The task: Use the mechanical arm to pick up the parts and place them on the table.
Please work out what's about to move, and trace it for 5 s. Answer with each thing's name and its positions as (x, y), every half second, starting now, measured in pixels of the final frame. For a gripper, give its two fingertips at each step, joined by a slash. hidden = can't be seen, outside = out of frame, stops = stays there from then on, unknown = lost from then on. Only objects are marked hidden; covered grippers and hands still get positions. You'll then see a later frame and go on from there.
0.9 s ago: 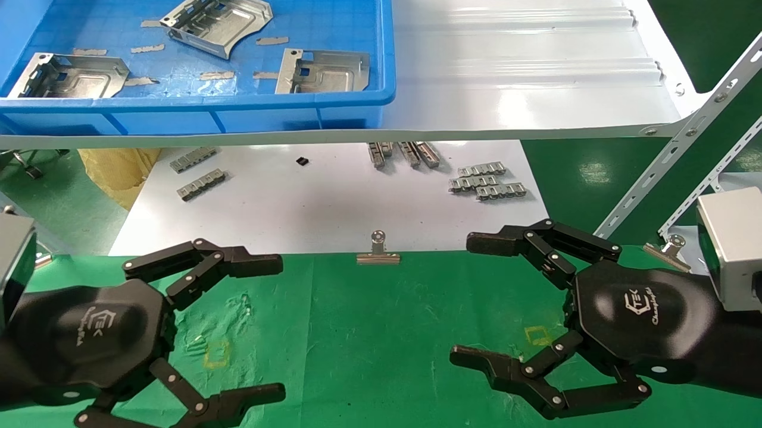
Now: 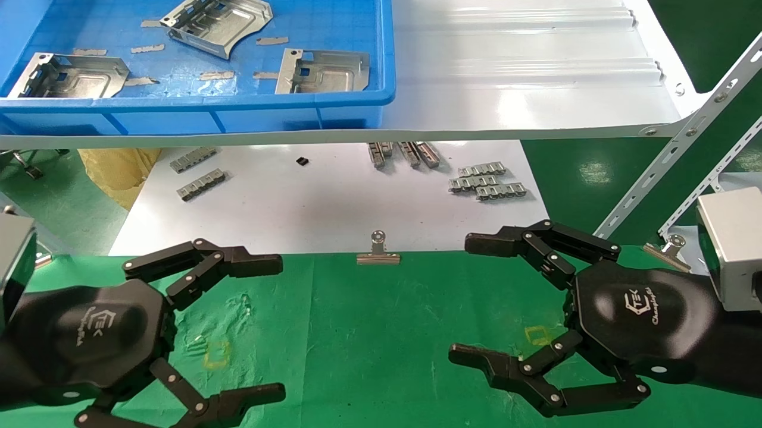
stamped metal bracket: (218, 23) (218, 23) (218, 23) (218, 23) (218, 23) (218, 23) (218, 23) (219, 19) (232, 8) (266, 65) (280, 187)
robot's left gripper: (281, 376)/(278, 270) (281, 376)/(278, 270) (281, 376)/(278, 270) (292, 223)/(275, 139) (270, 1)/outside outside outside outside outside (273, 1)/outside (268, 215)/(267, 205)
robot's right gripper: (458, 351)/(466, 241) (450, 336)/(457, 250) (441, 309)/(445, 270) (440, 293)/(441, 283) (440, 291)/(441, 285) (440, 293)/(441, 283) (441, 309)/(445, 269) (449, 335)/(456, 250) (458, 351)/(466, 241) stops

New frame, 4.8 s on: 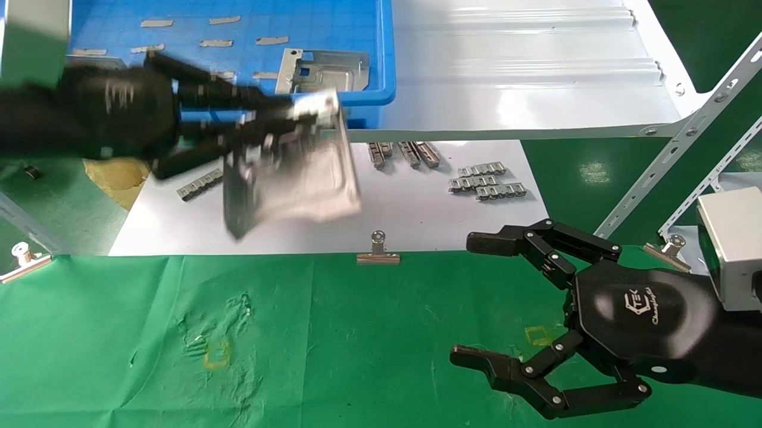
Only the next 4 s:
stamped metal bracket: (290, 163) (263, 224) (237, 285) (210, 346) stops
robot's left gripper: (274, 129)/(272, 118) (252, 286)/(253, 278) (231, 310)/(232, 301) (240, 309)/(241, 295) (247, 309)/(245, 275) (257, 316)/(251, 261) (272, 317)/(264, 252) (280, 325)/(272, 250) (282, 354)/(277, 261)

